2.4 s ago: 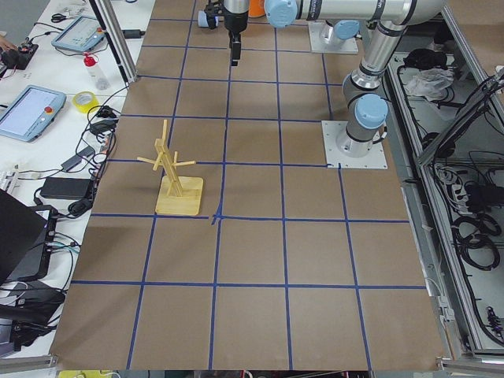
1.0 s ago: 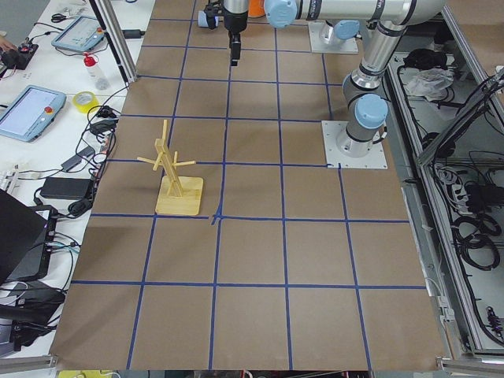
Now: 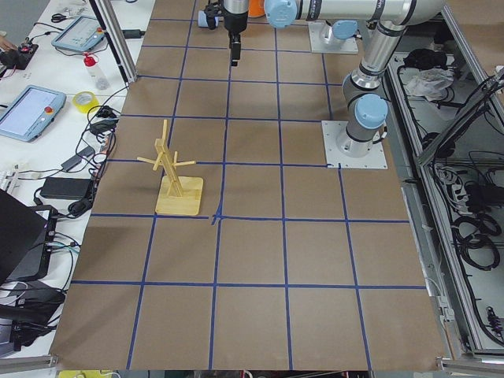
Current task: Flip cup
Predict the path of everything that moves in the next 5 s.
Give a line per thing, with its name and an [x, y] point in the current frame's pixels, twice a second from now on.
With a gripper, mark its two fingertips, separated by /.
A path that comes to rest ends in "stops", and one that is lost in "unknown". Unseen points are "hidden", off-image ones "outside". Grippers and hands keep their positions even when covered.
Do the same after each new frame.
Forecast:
robot's right gripper: outside outside outside [214, 8]/outside [211, 18]/[211, 8] [212, 22]/[213, 12] [212, 26]/[213, 17] [212, 28]/[213, 19] [209, 28]/[210, 19] [208, 25]/[209, 17] [206, 31]/[204, 22]

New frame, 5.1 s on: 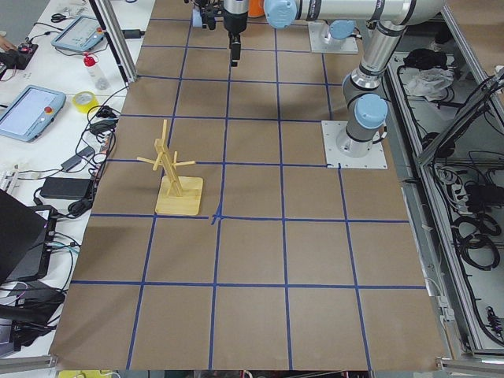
light blue cup: [201, 18] [200, 44] [202, 66] [209, 83] [211, 85] [214, 88] stops
robot's left gripper: [234, 67]/[232, 51] [234, 67]/[232, 51] [234, 67]/[232, 51] [234, 64]/[231, 48] [235, 61]/[231, 44] [235, 62]/[232, 45] [234, 62]/[233, 46] [234, 62]/[233, 46] [235, 64]/[233, 48] [233, 69]/[232, 53] [226, 78]/[225, 60]
robot's right gripper: [206, 35]/[202, 26] [207, 56]/[198, 47] [212, 78]/[199, 72] [217, 88]/[202, 85] [220, 89]/[205, 87] [221, 90]/[207, 88] [223, 89]/[205, 87] [218, 82]/[200, 77] [209, 55]/[193, 45] [209, 24]/[202, 12] [219, 8]/outside

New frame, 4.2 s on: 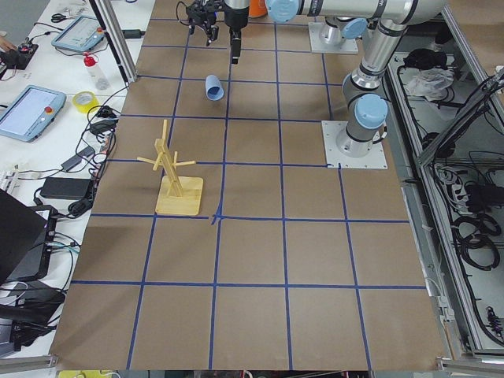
light blue cup: [214, 87] [216, 87] [216, 88] [216, 88] [216, 88] hidden hidden hidden [192, 95] [191, 104] [190, 117]
robot's left gripper: [234, 65]/[233, 49] [231, 72]/[230, 56] [224, 82]/[222, 64] [220, 91]/[217, 72] [219, 95]/[215, 76] [218, 91]/[214, 77] [215, 82]/[214, 79] [208, 73]/[207, 72] [194, 82]/[193, 81] [189, 109]/[189, 108] [191, 115]/[191, 115]
robot's right gripper: [208, 44]/[194, 33] [212, 18]/[209, 7] [222, 2]/outside outside outside outside outside [242, 0]/outside stops

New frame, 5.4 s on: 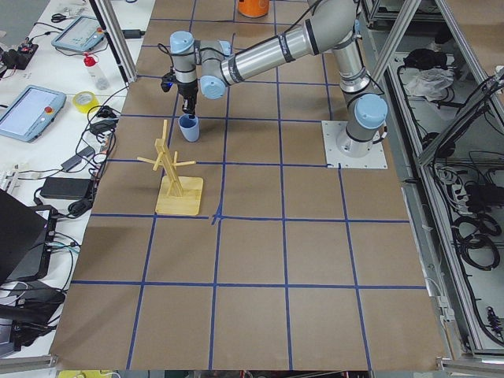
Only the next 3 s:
robot's left gripper: [193, 119]/[193, 117] [191, 120]/[193, 113] [192, 102]/[196, 90] [204, 75]/[208, 60] [222, 67]/[225, 52] [232, 66]/[235, 51] [235, 66]/[238, 51]

